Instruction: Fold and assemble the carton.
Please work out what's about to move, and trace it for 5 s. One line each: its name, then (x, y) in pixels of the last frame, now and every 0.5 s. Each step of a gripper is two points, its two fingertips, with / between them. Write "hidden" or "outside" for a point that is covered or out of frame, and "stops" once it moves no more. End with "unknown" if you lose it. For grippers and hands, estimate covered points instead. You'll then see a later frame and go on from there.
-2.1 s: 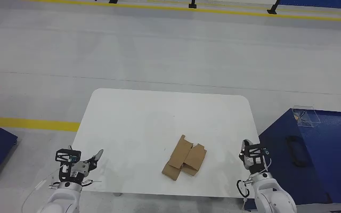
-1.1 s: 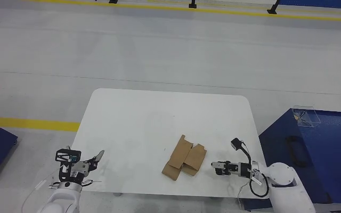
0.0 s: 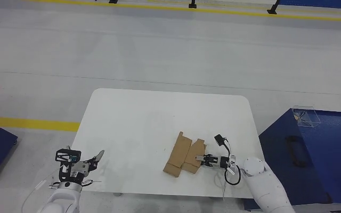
brown cardboard carton: (185, 155) (187, 151) (190, 146) (192, 141) (197, 144) (207, 145) (181, 104) (183, 104) (188, 117) (193, 125) (200, 114)
robot's right gripper: (195, 158)/(195, 158) (203, 150)/(203, 150) (206, 144)/(206, 144) (212, 144)/(212, 144) (210, 147)/(210, 147) (229, 141)/(228, 141) (182, 119)/(183, 119) (195, 121)/(195, 122) (211, 149)/(210, 149) (213, 143)/(213, 142) (216, 123)/(216, 123)

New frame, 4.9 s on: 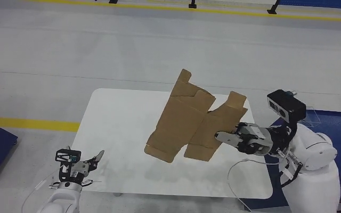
brown cardboard carton: (194, 120) (225, 93) (211, 75) (189, 95) (187, 93) (181, 132) (176, 143) (182, 140) (231, 106) (223, 120) (209, 144)
robot's right gripper: (214, 135)/(214, 134) (237, 104)/(237, 104) (229, 89)/(230, 89) (201, 116)/(201, 115) (220, 99)/(220, 98) (203, 150)/(203, 149) (193, 161)/(193, 161) (204, 152)/(203, 152) (244, 119)/(244, 119) (209, 118)/(209, 119) (234, 156)/(233, 156)

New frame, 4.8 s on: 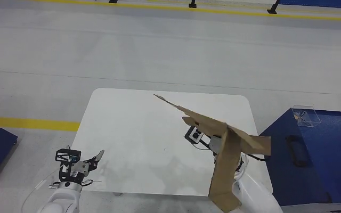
brown cardboard carton: (223, 145) (189, 142) (183, 141) (174, 149) (160, 169) (153, 180) (151, 183) (154, 166) (160, 151) (161, 151) (164, 138)
robot's left gripper: (69, 148)/(104, 152) (69, 148)/(104, 152) (69, 148)/(104, 152) (92, 149)/(113, 150) (121, 165)/(113, 165) (138, 178)/(138, 181) (142, 184)/(141, 184) (143, 166)/(142, 166) (151, 157)/(150, 157) (152, 155)/(152, 156) (142, 147)/(118, 150)
robot's right gripper: (227, 138)/(226, 139) (211, 151)/(211, 151) (196, 148)/(196, 148) (188, 154)/(188, 154) (174, 171)/(174, 171) (166, 185)/(165, 185) (166, 185)/(164, 183) (185, 176)/(170, 163) (187, 184)/(179, 154) (170, 175)/(168, 169) (177, 160)/(177, 160)

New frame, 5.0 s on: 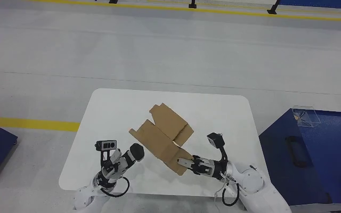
brown cardboard carton: (164, 138) (172, 148) (174, 155) (168, 164) (163, 176) (163, 171) (165, 167) (172, 162) (173, 162) (171, 168) (170, 172)
robot's left gripper: (142, 147)/(118, 150) (129, 139)/(94, 145) (129, 139)/(94, 145) (129, 131)/(104, 130) (153, 143)/(138, 130) (160, 150)/(147, 133) (161, 151)/(147, 135) (155, 156)/(148, 149) (154, 156)/(152, 153) (149, 162)/(160, 160) (149, 166)/(162, 166)
robot's right gripper: (177, 160)/(177, 160) (181, 159)/(181, 159) (181, 159)/(181, 159) (173, 172)/(173, 172) (172, 180)/(172, 180) (175, 169)/(175, 169) (176, 167)/(176, 167) (183, 164)/(183, 164) (181, 167)/(181, 167) (180, 175)/(180, 175) (181, 179)/(181, 179)

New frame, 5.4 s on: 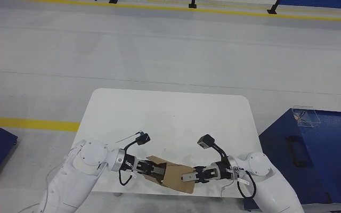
brown cardboard carton: (170, 175) (163, 174) (163, 165) (165, 156) (166, 149) (165, 148) (163, 146) (162, 144) (161, 143) (166, 154) (170, 160)
robot's left gripper: (153, 170)/(165, 172) (163, 170)/(163, 170) (163, 164)/(164, 163) (168, 158)/(168, 157) (173, 162)/(173, 161) (172, 158)/(172, 158) (171, 156)/(171, 156) (168, 149)/(168, 149) (168, 151)/(168, 151) (172, 165)/(172, 165) (172, 165)/(172, 164)
robot's right gripper: (181, 179)/(181, 179) (181, 175)/(180, 174) (195, 162)/(189, 155) (200, 143)/(199, 140) (192, 148)/(199, 141) (179, 159)/(190, 151) (180, 154)/(191, 146) (179, 157)/(190, 146) (181, 148)/(193, 141) (179, 145)/(191, 140) (188, 141)/(198, 137)

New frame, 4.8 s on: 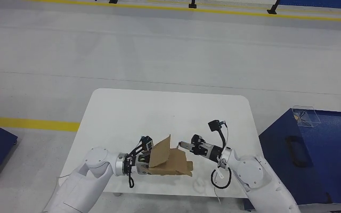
brown cardboard carton: (169, 160) (170, 159) (171, 158) (169, 154) (164, 146) (163, 146) (166, 148) (166, 145) (165, 146) (164, 144) (163, 143)
robot's left gripper: (172, 165)/(172, 165) (173, 163)/(173, 163) (177, 167)/(177, 167) (178, 164)/(178, 164) (167, 145)/(167, 145) (173, 152)/(173, 151) (175, 154)/(175, 154) (173, 150)/(173, 150) stops
robot's right gripper: (180, 144)/(192, 140) (190, 148)/(200, 139) (182, 154)/(192, 146) (181, 152)/(191, 144) (191, 144)/(201, 137) (176, 150)/(191, 140) (176, 154)/(190, 143) (191, 130)/(214, 122) (178, 133)/(203, 122) (174, 137)/(201, 124) (169, 139)/(196, 125)

